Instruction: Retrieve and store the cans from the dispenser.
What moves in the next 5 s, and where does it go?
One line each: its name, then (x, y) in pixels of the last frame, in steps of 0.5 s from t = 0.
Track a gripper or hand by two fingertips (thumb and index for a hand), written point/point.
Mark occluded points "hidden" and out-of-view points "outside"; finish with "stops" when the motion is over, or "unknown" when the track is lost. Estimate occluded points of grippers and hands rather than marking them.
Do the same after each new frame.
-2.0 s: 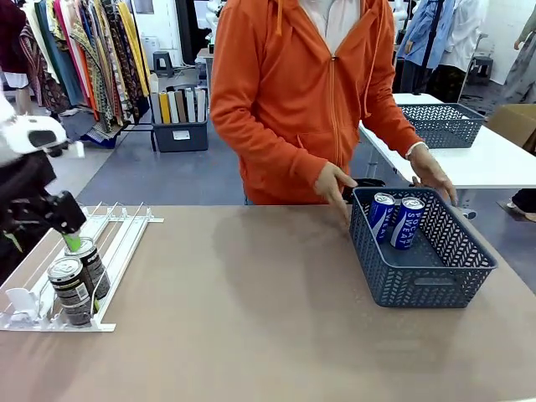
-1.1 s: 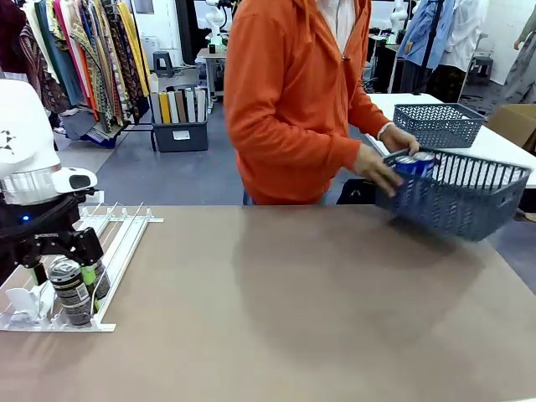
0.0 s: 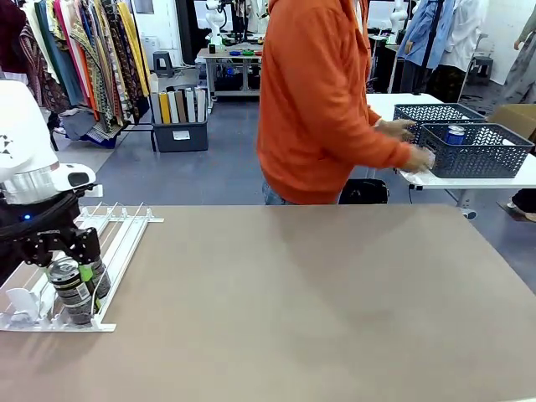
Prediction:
gray plastic basket: (437, 126) (437, 126) (437, 126) (437, 126) (437, 126) (442, 104) (449, 92) (447, 172) (446, 240) (446, 252) (446, 252)
black and green soda can: (74, 291) (47, 260) (20, 229) (17, 217) (29, 204) (145, 207) (272, 232) (271, 243) (269, 253) (268, 259) (269, 260)
black and green soda can: (88, 269) (82, 279) (76, 289) stops
hand on the left: (429, 153)/(432, 163) (356, 180)/(355, 191) (283, 207)/(278, 219) (326, 191)/(320, 204) (391, 156)/(386, 168) (414, 109)/(418, 118) (422, 94)/(429, 102) (395, 142)/(399, 157) (375, 182)/(375, 203) (377, 191)/(374, 211) (318, 202)/(313, 218)
hand on the right: (397, 134)/(415, 123) (381, 166)/(393, 163) (364, 197)/(371, 204) outside outside outside (395, 89)/(409, 84) (417, 140)/(436, 138) (433, 182)/(456, 182) (418, 188)/(444, 189) (389, 196)/(403, 201)
robot's left gripper: (87, 279)/(58, 279) (77, 268)/(48, 269) (19, 211)/outside outside (12, 184)/outside (202, 167)/(174, 168) (288, 237)/(266, 224) (275, 243)/(258, 227) (282, 249)/(266, 235) (285, 247)/(265, 230) (289, 237)/(264, 218)

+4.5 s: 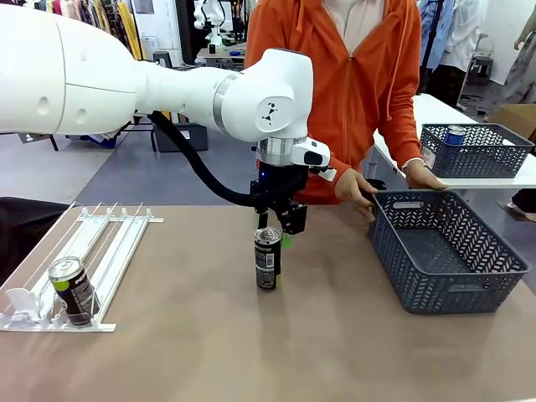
black and green soda can: (268, 259) (269, 260) (270, 261) (270, 261) (270, 261) (270, 261) (353, 216) (424, 209) (435, 223) stops
hand on the left: (377, 191)/(374, 211) (318, 202)/(313, 218) (272, 210)/(265, 223) (275, 207)/(269, 220) (282, 211)/(270, 220) (292, 224)/(267, 226) (362, 189)/(360, 208) (442, 188)/(437, 206) (407, 191)/(402, 204) (310, 187)/(307, 199) (236, 211)/(230, 224)
hand on the right: (418, 188)/(444, 189) (389, 196)/(403, 201) (365, 202)/(370, 211) (362, 202)/(368, 211) (355, 202)/(361, 212) (343, 203)/(350, 213) (345, 201)/(351, 210) (351, 200)/(357, 205) (358, 201)/(363, 207) (348, 203)/(354, 213) (329, 206)/(335, 217)
robot's left gripper: (285, 247)/(265, 230) (289, 237)/(264, 218) (238, 162)/(212, 162) (77, 119)/(66, 154) (34, 154)/(35, 197) (39, 149)/(38, 191) (40, 150)/(35, 190) (43, 190)/(4, 198) (49, 234)/(5, 230) (55, 232)/(12, 228) (95, 257)/(54, 254)

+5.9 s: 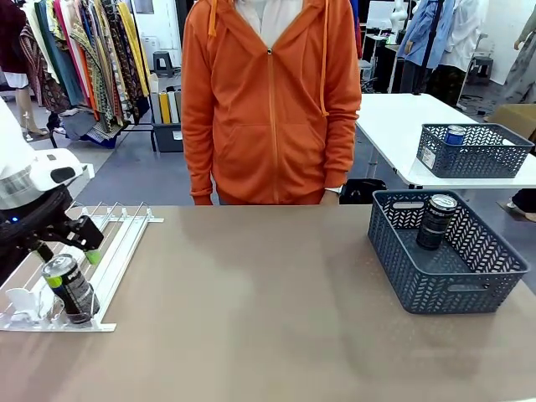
black and green soda can: (71, 289) (75, 291) (75, 291) (75, 291) (75, 291) (77, 291) (76, 290) (32, 239) (34, 235) (73, 229) (233, 225)
hand on the left: (212, 214)/(206, 226) (222, 213)/(216, 226) (232, 213)/(226, 225) (243, 213)/(237, 226) (254, 214)/(248, 226) (255, 211)/(249, 224) (254, 209)/(248, 222) (252, 210)/(246, 223) (243, 212)/(237, 225) (235, 214)/(229, 226) (233, 214)/(227, 226)
hand on the right: (320, 211)/(327, 222) (325, 209)/(332, 220) (337, 209)/(343, 220) (344, 210)/(351, 221) (352, 211)/(358, 222) (349, 211)/(356, 222) (348, 210)/(354, 221) (345, 210)/(352, 221) (340, 210)/(347, 221) (336, 211)/(343, 221) (332, 212)/(339, 223)
robot's left gripper: (95, 262)/(52, 260) (82, 234)/(37, 231) (89, 261)/(46, 258) (99, 282)/(59, 278) (99, 284)/(58, 280) (90, 285)/(63, 283) (88, 283)/(61, 280) (41, 235)/(8, 229) (16, 220)/outside (50, 214)/(16, 209) (252, 215)/(228, 204)

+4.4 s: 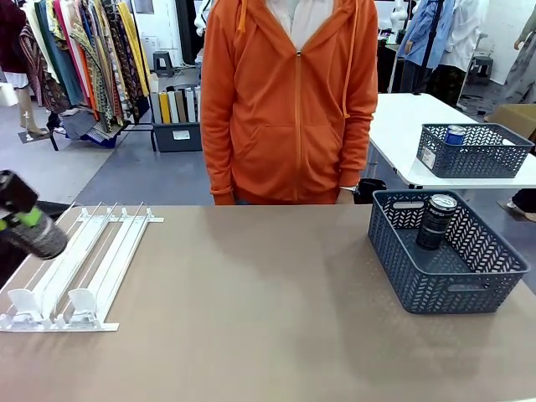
black and green soda can: (35, 232) (224, 215) (268, 265) (276, 271) (275, 269) (273, 270) (273, 270) (318, 238) (366, 217) (395, 218) (400, 218)
hand on the left: (235, 214)/(229, 226) (234, 214)/(228, 226) (230, 214)/(224, 226) (228, 214)/(222, 226) (227, 209)/(222, 221) (234, 196)/(229, 205) (269, 224)/(260, 234) (322, 203)/(314, 221) (364, 181)/(358, 200) (390, 181)/(385, 195) (332, 192)/(327, 205)
hand on the right: (337, 210)/(343, 221) (332, 212)/(339, 223) (332, 211)/(339, 222) (332, 212)/(339, 223) (330, 212)/(337, 223) (325, 214)/(332, 224) (329, 208)/(335, 218) outside outside (359, 199)/(366, 206) (362, 201)/(369, 209)
robot's left gripper: (31, 222)/outside (224, 206)/(198, 196) (285, 262)/(267, 247) (286, 275)/(272, 255) (288, 272)/(270, 248) (292, 255)/(268, 230) (192, 191)/(162, 188) (26, 206)/(33, 232) (9, 216)/(23, 244) stops

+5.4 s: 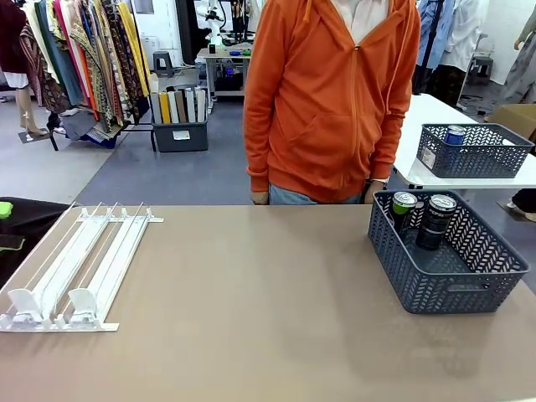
gray plastic basket: (446, 252) (446, 252) (446, 252) (464, 198) (483, 144) (487, 99) (443, 99) (439, 128) stops
black and green soda can: (436, 222) (436, 222) (436, 222) (449, 176) (461, 130) (460, 92) (411, 95) (408, 123) stops
black and green soda can: (400, 218) (400, 218) (400, 218) (424, 176) (447, 134) (456, 100) (417, 103) (416, 128) stops
hand on the left: (269, 203)/(264, 216) (294, 205)/(287, 218) (363, 185)/(363, 205) (403, 151)/(405, 167) (442, 117)/(448, 129) (465, 90)/(474, 97) (428, 96)/(435, 101) (411, 133)/(412, 140) (356, 180)/(348, 194) (278, 211)/(272, 224) (269, 204)/(265, 217)
hand on the right: (365, 202)/(372, 211) (377, 196)/(383, 206) (426, 183)/(446, 188) (433, 147)/(451, 148) (439, 111)/(457, 109) (444, 82)/(461, 78) outside outside outside (366, 204)/(372, 214) (361, 206)/(367, 217)

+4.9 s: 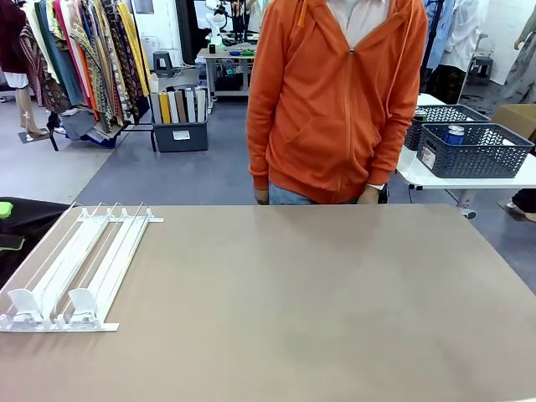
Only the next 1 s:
hand on the left: (269, 202)/(265, 214) (273, 211)/(267, 224) (281, 209)/(275, 222)
hand on the right: (358, 206)/(363, 217) (368, 208)/(374, 218) (358, 207)/(364, 218)

